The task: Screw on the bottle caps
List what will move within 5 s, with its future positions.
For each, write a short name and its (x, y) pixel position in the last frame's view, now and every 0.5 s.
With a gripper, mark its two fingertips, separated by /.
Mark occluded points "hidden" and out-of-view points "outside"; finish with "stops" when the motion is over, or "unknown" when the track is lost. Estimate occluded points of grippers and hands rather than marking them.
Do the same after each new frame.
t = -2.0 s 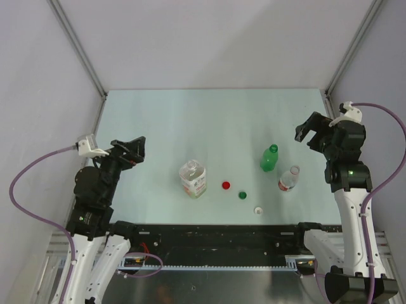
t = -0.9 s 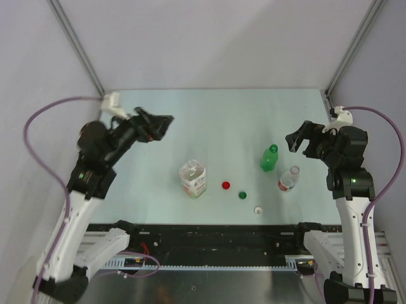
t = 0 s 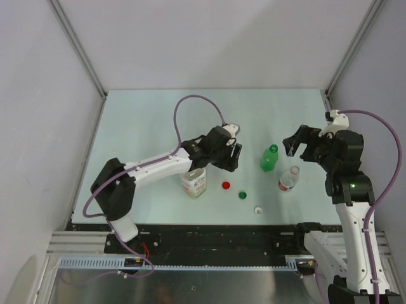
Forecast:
red bottle cap: (226, 185) (226, 185) (226, 185) hidden hidden (234, 168) (234, 168) (238, 167) (236, 159) (230, 151) (228, 153)
robot's left gripper: (223, 160)/(237, 166) (226, 175)/(232, 178) (221, 185)/(225, 187) (223, 185)/(227, 186) (228, 173)/(234, 175) (230, 161)/(237, 163) (230, 166)/(235, 167) (235, 167)/(235, 167) (240, 150)/(240, 150) (229, 150)/(229, 150) (227, 148)/(227, 148)
robot's right gripper: (285, 140)/(308, 143) (284, 142)/(306, 145) (283, 142)/(306, 145) (283, 143)/(305, 146) (283, 143)/(305, 147) (283, 143)/(306, 147) (284, 143)/(306, 147) (284, 143)/(306, 148) (269, 142)/(286, 144) (235, 156)/(239, 153) (227, 153)/(228, 154)

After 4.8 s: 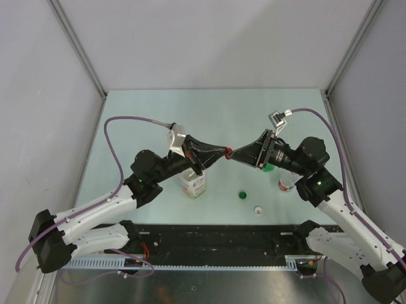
red bottle cap: (228, 153) (228, 153) (238, 147) (252, 143) (282, 145) (286, 146) (289, 147) (290, 147) (293, 149) (284, 152) (262, 157)
clear bottle with red label: (289, 179) (289, 179) (289, 179) (289, 179) (289, 179) (289, 179) (289, 179) (289, 179) (285, 178) (271, 178) (251, 180)
robot's left gripper: (228, 149)/(228, 149) (228, 149)/(228, 149) (225, 145)/(227, 148) (221, 148)/(233, 167) (257, 171)/(266, 191) (269, 166)/(280, 185) (278, 171)/(287, 190) (286, 168)/(295, 187) (289, 171)/(295, 185) (271, 166)/(277, 180) (240, 177)/(247, 188)
robot's right gripper: (228, 153)/(230, 153) (228, 150)/(227, 151) (226, 150)/(225, 151) (254, 138)/(256, 140) (282, 141)/(286, 144) (285, 143)/(290, 146) (288, 145)/(293, 147) (288, 146)/(294, 147) (290, 147)/(296, 148) (295, 151)/(301, 152) (265, 151)/(270, 150)

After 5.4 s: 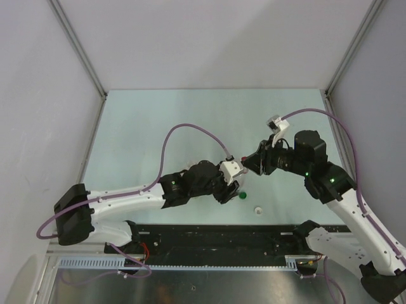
red bottle cap: (245, 161) (246, 161) (246, 161) (249, 163) (253, 167) (249, 167) (248, 170) (247, 171) (248, 173) stops
clear bottle with red label: (235, 181) (232, 182) (229, 182) (228, 183) (230, 185) (231, 189) (230, 189) (230, 192) (231, 196) stops
robot's left gripper: (232, 181)/(239, 193) (230, 183)/(237, 194) (225, 183)/(231, 194) (224, 182)/(229, 193) (227, 185)/(231, 196) (230, 188)/(233, 199) (229, 188)/(232, 199) (231, 193)/(233, 204) (231, 197)/(233, 206) stops
robot's right gripper: (242, 161)/(247, 158) (245, 162)/(250, 158) (244, 162)/(250, 159) (247, 162)/(252, 159) (249, 168)/(253, 164) (247, 167)/(251, 163) (246, 171)/(249, 166) (245, 173)/(248, 168) (245, 176)/(248, 170) stops

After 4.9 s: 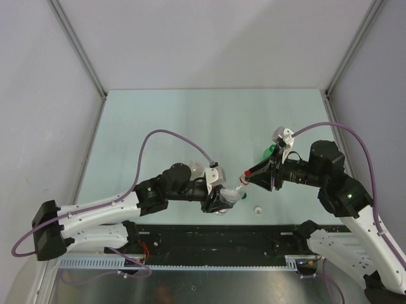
red bottle cap: (247, 175) (247, 177) (247, 175) (246, 175) (245, 175) (243, 174) (241, 175) (239, 176) (240, 169) (241, 164) (243, 159)
clear bottle with red label: (231, 196) (231, 196) (230, 195) (230, 196) (229, 194) (228, 193) (227, 193) (225, 193) (226, 187) (229, 183) (231, 180)
robot's left gripper: (231, 196)/(233, 206) (231, 197)/(233, 205) (231, 196)/(233, 204) (231, 197)/(233, 206) (230, 195)/(232, 203) (229, 193)/(231, 202) (228, 195)/(230, 204) (225, 194)/(226, 203) (227, 188)/(229, 196) (230, 185)/(233, 193) (233, 180)/(236, 187)
robot's right gripper: (246, 176)/(248, 170) (246, 178)/(249, 172) (246, 177)/(250, 171) (243, 177)/(247, 171) (243, 178)/(247, 171) (240, 175)/(243, 169) (239, 178)/(242, 172) (236, 179)/(239, 174) (237, 171)/(241, 167) (237, 166)/(242, 162) (237, 160)/(242, 156)

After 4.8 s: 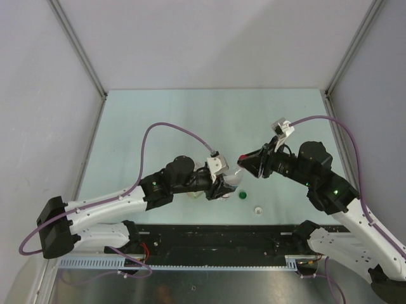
red bottle cap: (242, 160) (243, 156) (249, 156) (244, 161) (243, 168) (244, 172) (243, 174) (243, 174) (243, 174) (243, 177) (242, 180)
clear bottle with red label: (230, 181) (232, 178) (236, 177) (233, 179) (230, 183) (230, 186) (230, 186) (230, 186) (229, 187) (228, 188) (227, 191)
robot's left gripper: (233, 181)/(235, 188) (234, 177)/(237, 184) (239, 174)/(242, 181) (237, 172)/(240, 179) (231, 182)/(233, 189) (230, 184)/(232, 191) (229, 185)/(232, 192) (229, 185)/(232, 192) (229, 185)/(231, 192) (228, 187)/(230, 195) (230, 191)/(231, 199)
robot's right gripper: (237, 161)/(242, 157) (238, 157)/(243, 153) (234, 165)/(242, 157) (241, 180)/(253, 162) (249, 174)/(263, 160) (242, 172)/(254, 165) (240, 173)/(251, 167) (241, 174)/(249, 169) (242, 174)/(248, 171) (241, 177)/(246, 173) (242, 181)/(246, 176)

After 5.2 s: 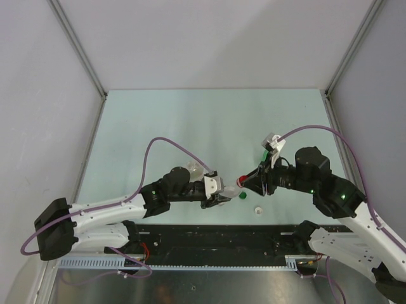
red bottle cap: (242, 181) (240, 180) (240, 170) (240, 170) (240, 167) (240, 161) (241, 166) (243, 179) (243, 194) stops
clear bottle with red label: (226, 192) (225, 191) (226, 183) (225, 182) (225, 178) (226, 174) (227, 178) (228, 189) (228, 199) stops
robot's left gripper: (229, 191)/(231, 199) (226, 191)/(228, 198) (228, 182)/(230, 189) (228, 181)/(230, 188) (227, 181)/(229, 188) (226, 174)/(229, 181) (231, 170)/(234, 176) (232, 185)/(234, 193) (231, 198)/(230, 206) stops
robot's right gripper: (242, 182)/(245, 176) (238, 181)/(243, 177) (239, 170)/(244, 167) (238, 168)/(243, 166) (238, 171)/(243, 168) (238, 161)/(244, 161) (232, 156)/(244, 158) (247, 181)/(259, 164) (244, 205)/(246, 180) (241, 204)/(242, 185) (241, 200)/(243, 185)

